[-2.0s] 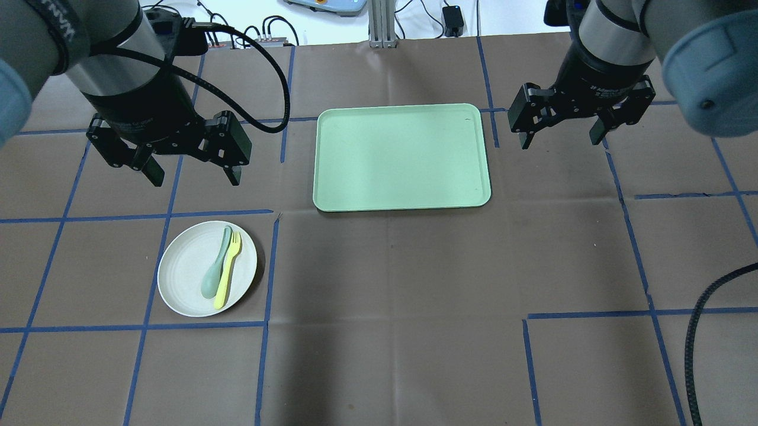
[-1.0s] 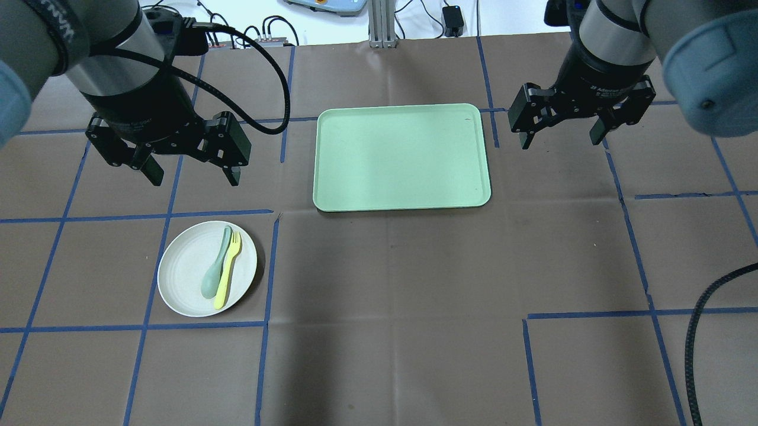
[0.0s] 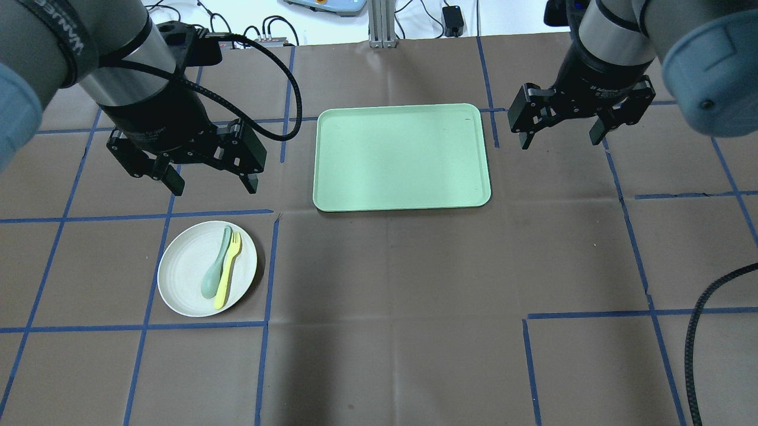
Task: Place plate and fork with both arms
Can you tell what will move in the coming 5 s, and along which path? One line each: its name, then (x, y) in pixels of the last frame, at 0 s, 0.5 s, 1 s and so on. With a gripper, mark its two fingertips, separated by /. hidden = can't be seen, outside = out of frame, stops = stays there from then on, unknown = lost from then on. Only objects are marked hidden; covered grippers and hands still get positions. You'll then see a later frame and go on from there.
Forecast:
robot's left gripper: (184, 190)/(251, 188) (182, 189)/(250, 186) (147, 187)/(211, 183) (108, 204)/(163, 199) (120, 237)/(163, 229) (138, 253)/(171, 244) (151, 251)/(175, 245) (154, 257)/(174, 252) (163, 263)/(176, 259) (167, 265)/(176, 262) (173, 266)/(175, 266)

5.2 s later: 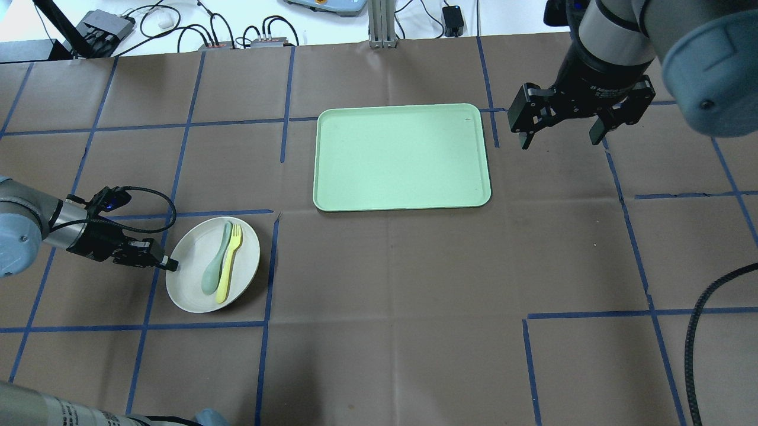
white round plate: (213, 264) (226, 245) (253, 218) (318, 167) (371, 129) (387, 131) (392, 133) (397, 135) stops
yellow plastic fork: (229, 263) (240, 245) (266, 218) (327, 166) (376, 129) (392, 131) (397, 133) (403, 135) stops
pale green spoon: (217, 260) (224, 242) (247, 216) (308, 168) (359, 131) (374, 132) (380, 135) (385, 137) stops
robot's left gripper: (173, 266)/(174, 266) (174, 254)/(175, 254) (209, 222)/(210, 222) (278, 168)/(279, 167) (329, 137)/(330, 136) (347, 143)/(349, 142) (352, 143)/(358, 140) (313, 137)/(347, 127) (219, 136)/(268, 135) (141, 187)/(206, 191) (137, 210)/(204, 214)
robot's right gripper: (526, 143)/(590, 139) (526, 143)/(590, 139) (526, 142)/(590, 139) (525, 143)/(590, 139) (525, 142)/(589, 139) (525, 143)/(589, 139) (526, 142)/(590, 139) (525, 142)/(589, 139) (524, 140)/(589, 137) (511, 128)/(572, 127) (472, 102)/(527, 98)

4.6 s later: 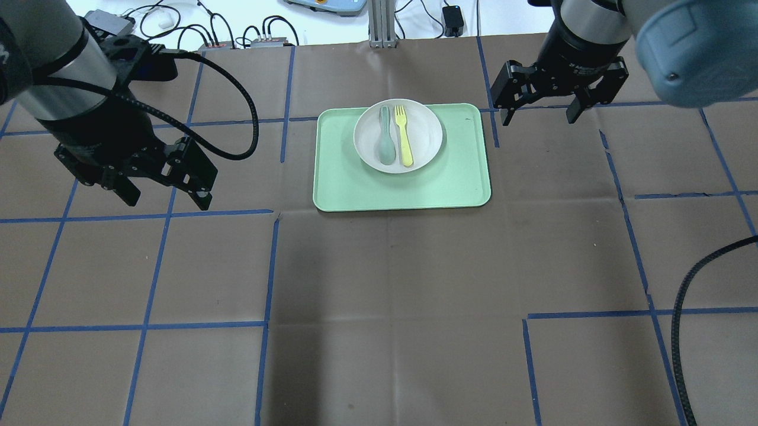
robot's left gripper: (139, 198)/(205, 201) (138, 209)/(204, 213) (136, 207)/(203, 211) (136, 206)/(203, 210) (136, 205)/(203, 209) (134, 201)/(202, 205) (142, 211)/(207, 215) (145, 215)/(209, 218) stops
robot's right gripper: (507, 122)/(567, 120) (457, 98)/(510, 94) (408, 95)/(454, 90) (391, 115)/(429, 109) (393, 123)/(427, 117) (399, 132)/(428, 127) (402, 136)/(422, 133) (402, 140)/(420, 137) stops

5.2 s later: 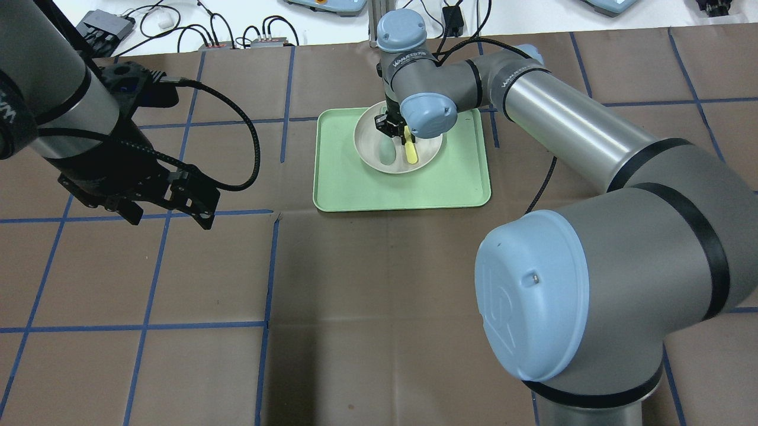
yellow plastic fork: (407, 134) (407, 128) (414, 120) (442, 116) (466, 128) (468, 140) stops
robot's right gripper: (407, 139)/(414, 138) (406, 134)/(414, 133) (410, 125)/(418, 123) (441, 120)/(449, 119) (468, 134)/(476, 134) (467, 146)/(475, 145) (462, 146)/(472, 146) (454, 136)/(489, 135) (465, 137)/(511, 133) (503, 142)/(559, 138) (528, 145)/(592, 141)

